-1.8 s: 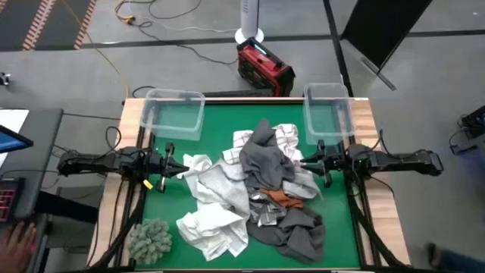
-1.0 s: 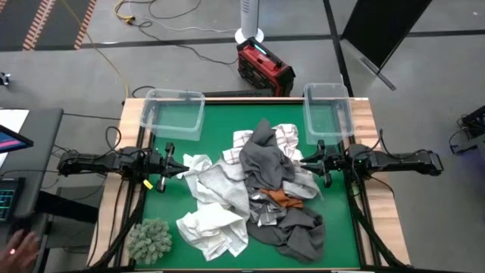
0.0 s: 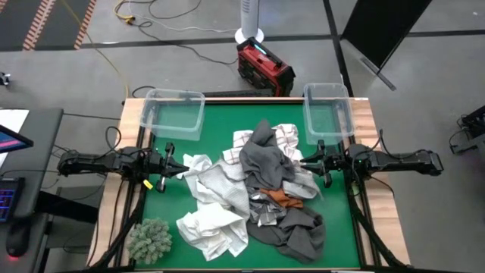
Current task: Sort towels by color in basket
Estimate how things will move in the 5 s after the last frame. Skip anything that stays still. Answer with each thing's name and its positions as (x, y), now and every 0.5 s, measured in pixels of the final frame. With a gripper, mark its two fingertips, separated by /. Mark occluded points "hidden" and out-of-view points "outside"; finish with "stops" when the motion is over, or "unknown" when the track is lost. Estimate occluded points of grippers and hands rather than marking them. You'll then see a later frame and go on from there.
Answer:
robot's left gripper: (190, 171)/(190, 171) (190, 171)/(190, 171) (190, 171)/(190, 171) (190, 171)/(190, 171) (190, 171)/(190, 171) (190, 171)/(190, 171) (187, 161)/(187, 161) (182, 155)/(182, 155) (181, 142)/(181, 142) (184, 137)/(184, 137) (188, 134)/(189, 137)
robot's right gripper: (301, 167)/(300, 162) (301, 167)/(300, 162) (301, 167)/(300, 162) (301, 167)/(300, 162) (301, 167)/(300, 162) (301, 167)/(300, 162) (304, 157)/(303, 151) (335, 133)/(331, 128) (331, 127)/(327, 125) (290, 147)/(291, 143) (266, 163)/(269, 155)

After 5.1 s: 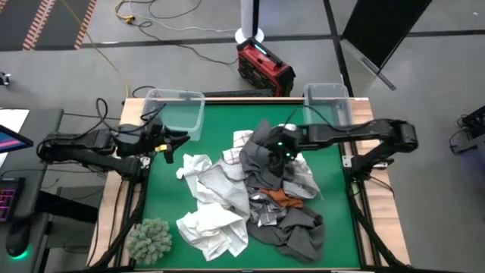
dark gray towel: (265, 158) (265, 158) (270, 153) (314, 103) (343, 81) (340, 93) (328, 99) (324, 108) (326, 113) stops
robot's left gripper: (188, 133)/(190, 137) (188, 133)/(191, 138) (188, 124)/(190, 129) stops
robot's right gripper: (265, 167)/(268, 157) (265, 165)/(266, 164) (270, 128)/(270, 128) (340, 46)/(340, 46) (373, 30)/(374, 30) (349, 71)/(349, 71) (329, 67)/(329, 67) (335, 95)/(335, 95) (328, 109)/(329, 109) (328, 121)/(329, 119) (328, 116)/(338, 110)

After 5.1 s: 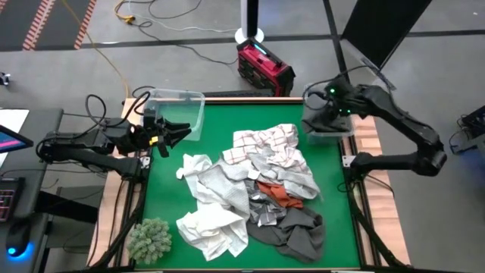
robot's left gripper: (190, 125)/(191, 130) (190, 125)/(191, 130) (190, 128)/(192, 133) (190, 129)/(191, 133) (190, 129)/(191, 133) (187, 127)/(188, 132) (191, 129)/(193, 133) (208, 143)/(210, 149) (215, 156)/(217, 161) (212, 177)/(213, 184) (206, 181)/(208, 188)
robot's right gripper: (328, 110)/(339, 105) (311, 121)/(316, 109) (314, 118)/(315, 111) (330, 98)/(330, 98) (321, 107)/(321, 107) (320, 108)/(324, 106) (321, 101)/(331, 96) (317, 114)/(327, 111) (294, 128)/(302, 120) (275, 161)/(281, 149) (271, 186)/(275, 173)

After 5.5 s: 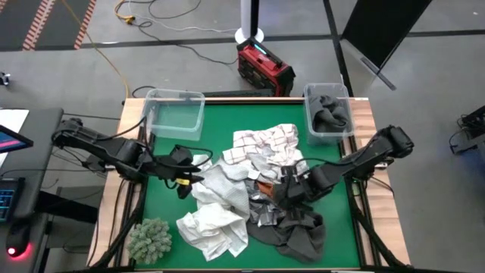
orange towel: (280, 195) (279, 193) (280, 152) (290, 107) (304, 108) (318, 108) (328, 114) (327, 118) (323, 116) stops
robot's left gripper: (201, 171)/(203, 178) (201, 171)/(203, 178) (203, 163)/(206, 170) (205, 161)/(208, 168) stops
robot's right gripper: (282, 203)/(280, 190) (279, 194)/(279, 193) (285, 135)/(285, 135) (339, 58)/(340, 58) (337, 64)/(338, 63) (338, 79)/(339, 79) (348, 97)/(348, 96) (340, 114)/(341, 113) (327, 119)/(331, 116) (319, 120)/(329, 115) (318, 105)/(328, 98)

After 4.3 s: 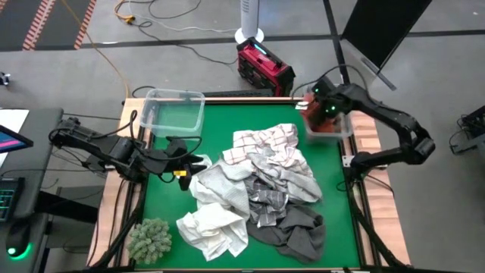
orange towel: (319, 114) (319, 115) (319, 117) (321, 119) (322, 120) (323, 120) (322, 121) stops
robot's right gripper: (317, 118)/(326, 114) (326, 114)/(336, 108) (301, 111)/(309, 101) (305, 109)/(306, 107) (327, 98)/(327, 98) (322, 112)/(322, 112) (325, 118)/(327, 115) (322, 117)/(328, 107) (320, 125)/(324, 116) (325, 114)/(330, 105) (325, 101)/(332, 92)

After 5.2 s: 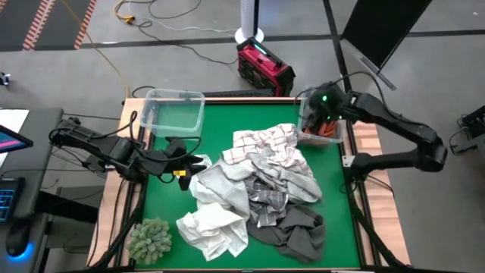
light gray towel: (227, 186) (227, 186) (227, 186) (229, 187) (230, 181) (202, 127) (182, 105) (170, 100) (182, 113) (178, 119) (176, 121)
robot's left gripper: (203, 160)/(206, 166) (219, 173)/(221, 179) (226, 197)/(226, 205) (228, 191)/(228, 192) (221, 158)/(221, 158) (192, 111)/(192, 111) (159, 75)/(159, 75) (161, 80)/(161, 80) (171, 94)/(171, 94) (161, 106)/(162, 106) (169, 98)/(176, 100)
robot's right gripper: (305, 117)/(311, 109) (291, 147)/(295, 137) (289, 160)/(293, 150) (289, 163)/(293, 155) (290, 159)/(292, 153) (289, 156)/(292, 151) (285, 159)/(288, 154) (269, 164)/(272, 158) stops

